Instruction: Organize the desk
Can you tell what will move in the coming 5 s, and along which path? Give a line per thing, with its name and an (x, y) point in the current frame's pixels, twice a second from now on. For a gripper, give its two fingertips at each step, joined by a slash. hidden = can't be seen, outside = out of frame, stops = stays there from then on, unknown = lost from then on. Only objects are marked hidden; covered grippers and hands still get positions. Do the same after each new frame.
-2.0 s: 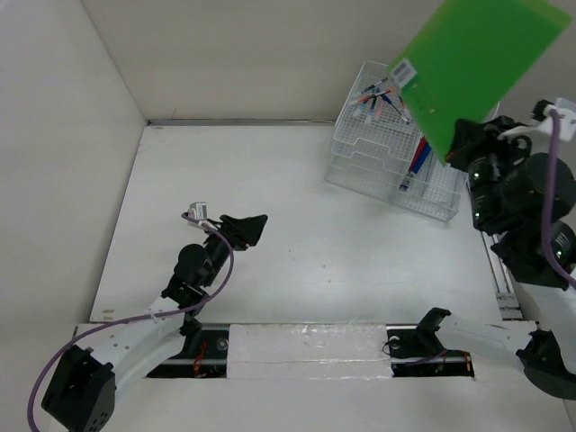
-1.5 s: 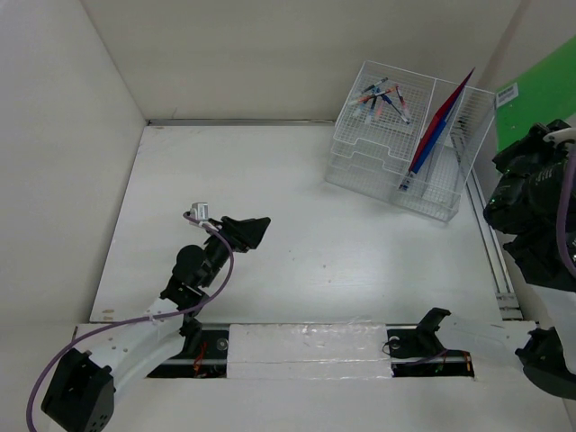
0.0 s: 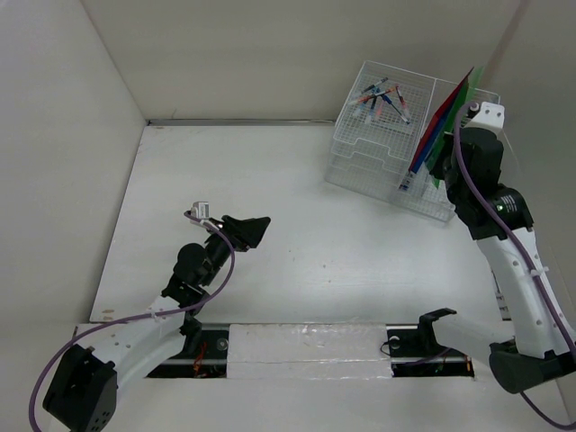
green folder: (457, 124) (451, 128) (444, 133) (438, 137) (435, 139) (436, 138) (442, 134) (448, 126) (453, 118) (456, 113) (458, 113)
robot's right gripper: (442, 153)/(442, 153) (434, 156)/(434, 156) (428, 158)/(428, 158) (423, 162)/(423, 162) (419, 163)/(419, 163) (420, 162)/(420, 162) (430, 156)/(430, 156) (436, 147)/(436, 147) (449, 129)/(449, 129) (451, 127)/(451, 127) (455, 122)/(455, 122)

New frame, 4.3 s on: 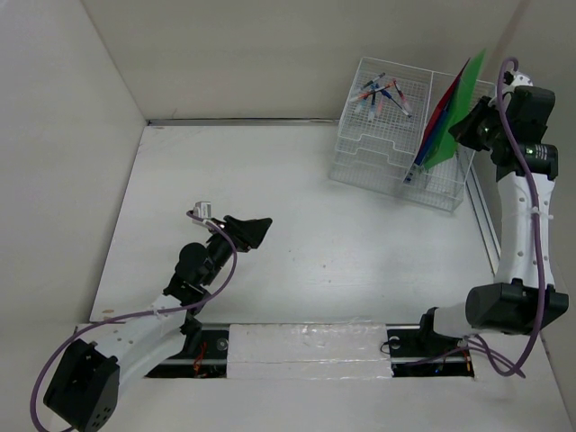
robot's right gripper: (450, 128)/(450, 128) (455, 122)/(455, 122) (451, 131)/(451, 131) (422, 125)/(445, 135) (418, 151)/(441, 162) (438, 152)/(438, 152) (448, 130)/(448, 130) (448, 135)/(448, 135) (448, 137)/(448, 137) (431, 119)/(456, 133) (385, 145)/(413, 148)

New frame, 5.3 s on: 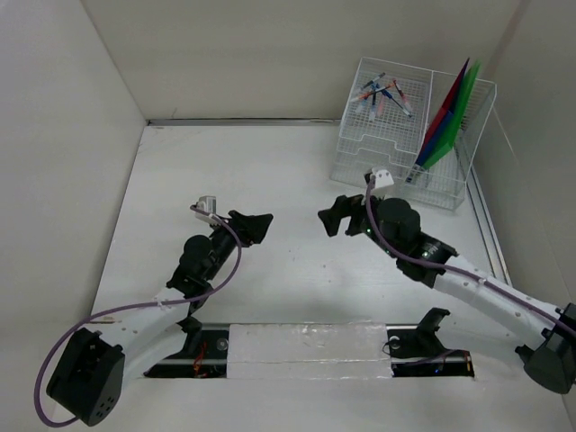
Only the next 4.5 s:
robot's right gripper: (321, 208)/(349, 202) (403, 181)/(406, 182) (430, 162)/(448, 174) (447, 157)/(447, 157) (443, 146)/(458, 156) (450, 145)/(450, 145) (454, 136)/(454, 136) (442, 139)/(449, 142) (428, 116)/(458, 128) (321, 214)/(342, 203)

